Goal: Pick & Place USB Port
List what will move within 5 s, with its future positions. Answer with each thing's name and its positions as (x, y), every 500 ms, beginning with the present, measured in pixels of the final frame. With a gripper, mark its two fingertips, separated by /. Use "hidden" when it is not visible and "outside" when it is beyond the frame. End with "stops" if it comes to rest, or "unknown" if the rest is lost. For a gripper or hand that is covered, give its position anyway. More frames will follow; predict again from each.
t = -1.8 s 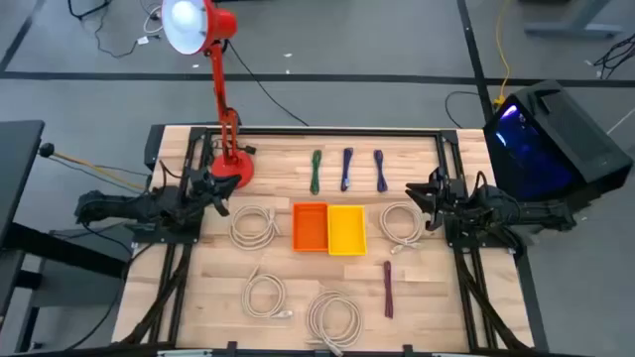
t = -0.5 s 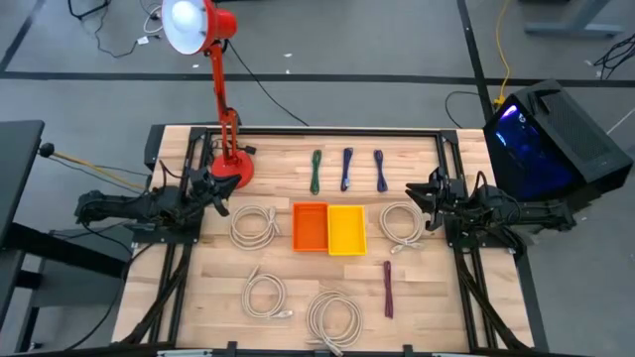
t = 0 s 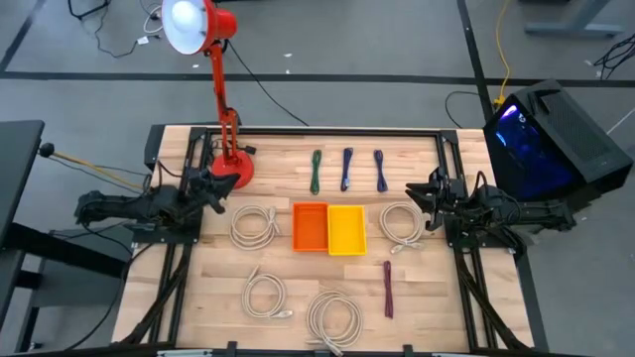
purple bundled USB cable: (380, 171) (380, 171) (380, 171) (380, 171) (380, 171) (380, 171) (380, 171) (380, 171) (379, 171) (363, 172) (359, 130)
purple bundled USB cable: (346, 169) (346, 169) (346, 169) (346, 169) (346, 169) (346, 169) (346, 169) (346, 169) (346, 169) (335, 169) (332, 169)
robot's left gripper: (239, 173)/(240, 174) (232, 163)/(232, 164) (231, 162)/(231, 163) (229, 161)/(229, 162) (231, 165)/(231, 165) (232, 166)/(232, 167) (236, 169)/(236, 170) (236, 169)/(236, 170) (224, 151)/(225, 152) (249, 150)/(249, 151) (276, 148)/(277, 149)
robot's right gripper: (406, 190)/(406, 185) (406, 190)/(407, 185) (429, 164)/(430, 160) (433, 123)/(436, 118) (383, 154)/(386, 147) (369, 163)/(376, 155) (378, 180)/(385, 175) (381, 185)/(389, 180) (376, 191)/(383, 186) (374, 187)/(374, 187) (374, 146)/(374, 145)

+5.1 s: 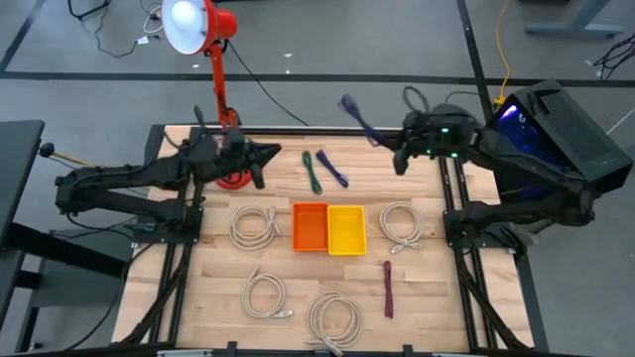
purple bundled USB cable: (359, 119) (346, 137) (345, 150) (344, 153) (329, 149) (322, 170) (316, 190) (316, 202) (316, 213) (316, 222) (316, 223)
robot's left gripper: (283, 146)/(284, 148) (318, 144)/(318, 147) (335, 144)/(335, 152) (347, 157)/(347, 166) (346, 152)/(346, 158) (342, 162)/(343, 163) (316, 202)/(316, 203) (308, 218)/(309, 218) (318, 233)/(319, 233) (316, 232)/(320, 233) (315, 226)/(322, 229)
robot's right gripper: (379, 140)/(379, 139) (369, 156)/(370, 156) (349, 167)/(349, 167) (348, 161)/(348, 160) (347, 169)/(347, 169) (353, 175)/(354, 170) (392, 142)/(397, 135) stops

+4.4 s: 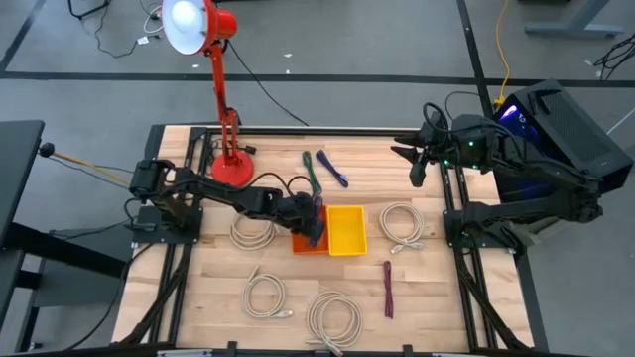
purple bundled USB cable: (332, 169) (332, 169) (332, 169) (332, 169) (332, 169) (332, 169) (332, 169) (331, 161) (335, 121) (339, 132) (328, 145)
robot's left gripper: (316, 231)/(318, 232) (315, 230)/(321, 232) (319, 205)/(325, 207) (310, 163)/(314, 166) (306, 169)/(310, 173) (307, 175)/(311, 179) (307, 178)/(311, 182) (307, 179)/(310, 183) (311, 169)/(315, 173) (317, 133)/(320, 140) (321, 138)/(321, 145)
robot's right gripper: (391, 147)/(394, 140) (391, 144)/(395, 137) (380, 158)/(383, 151) (353, 165)/(355, 158) (334, 181)/(338, 174) (337, 175)/(342, 168) (336, 182)/(340, 175) (339, 177)/(339, 176) (345, 131)/(345, 130) (352, 145)/(352, 144) (336, 159)/(336, 159)

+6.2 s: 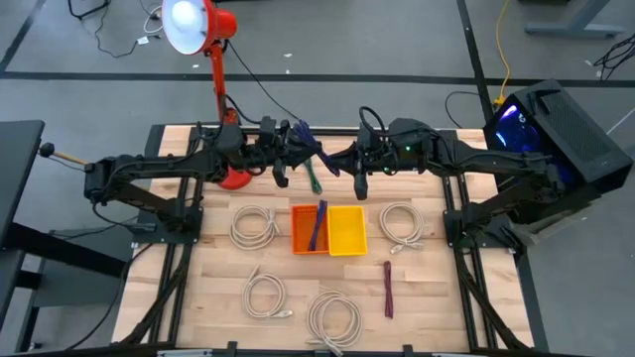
purple bundled USB cable: (317, 149) (317, 165) (308, 207) (311, 225) stops
robot's left gripper: (322, 145)/(322, 147) (321, 165)/(321, 166) (313, 206)/(313, 206) (314, 223)/(314, 224) (312, 222)/(316, 224) (318, 207)/(324, 210) (308, 164)/(314, 167) (302, 159)/(307, 163) (302, 165)/(307, 169) stops
robot's right gripper: (326, 162)/(326, 162) (346, 137)/(349, 128) (364, 120)/(367, 114) (364, 125)/(367, 118) (364, 126)/(367, 119) (362, 132)/(364, 125) (337, 163)/(339, 157) (316, 182)/(318, 176) (312, 189)/(316, 183) (317, 193)/(321, 187) (320, 188)/(321, 187)

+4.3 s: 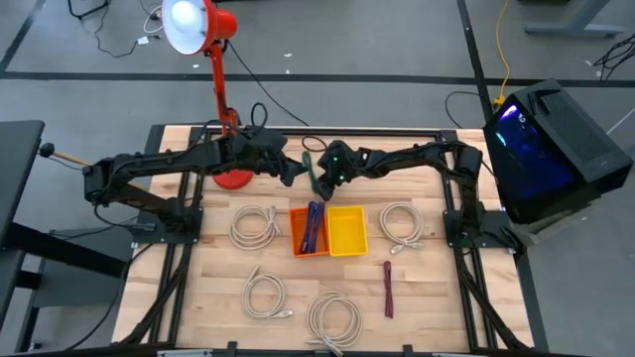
green bundled USB cable: (312, 173) (310, 173) (307, 169) (307, 168) (307, 168) (307, 168) (307, 168) (301, 170) (308, 161) (338, 117) (332, 131)
robot's left gripper: (303, 166)/(307, 170) (303, 167)/(307, 171) (302, 169)/(306, 173) (302, 169)/(306, 173) (301, 169)/(306, 173) (301, 169)/(306, 173) (301, 170)/(306, 174) (301, 171)/(306, 175) (301, 170)/(306, 175) (318, 150)/(320, 155) (321, 135)/(323, 141)
robot's right gripper: (315, 188)/(319, 182) (314, 192)/(318, 186) (324, 182)/(325, 181) (318, 175)/(320, 173) (311, 175)/(317, 168) (308, 184)/(314, 176) (310, 183)/(317, 176) (316, 180)/(316, 180) (322, 169)/(322, 169) (355, 135)/(355, 135) (348, 154)/(348, 154)

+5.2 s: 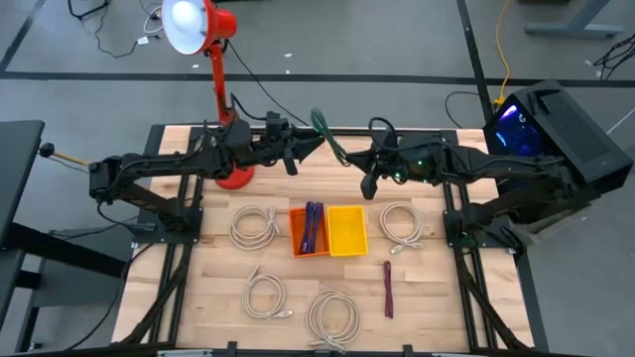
green bundled USB cable: (329, 137) (328, 141) (328, 147) (324, 172) (308, 211) (310, 228) stops
robot's left gripper: (323, 132)/(325, 139) (325, 134)/(325, 138) (326, 139)/(326, 141) (326, 169)/(326, 170) (308, 205)/(309, 206) (312, 221)/(313, 222) (312, 219)/(320, 224) (324, 187)/(331, 195) (311, 168)/(315, 178) (307, 173)/(310, 183) (307, 173)/(310, 183)
robot's right gripper: (347, 159)/(347, 159) (345, 160)/(345, 160) (343, 164)/(344, 163) (366, 143)/(369, 137) (378, 135)/(383, 129) (378, 138)/(382, 132) (379, 143)/(383, 136) (377, 209)/(380, 205) (375, 248)/(378, 245) (383, 277)/(387, 274) (385, 284)/(395, 278)

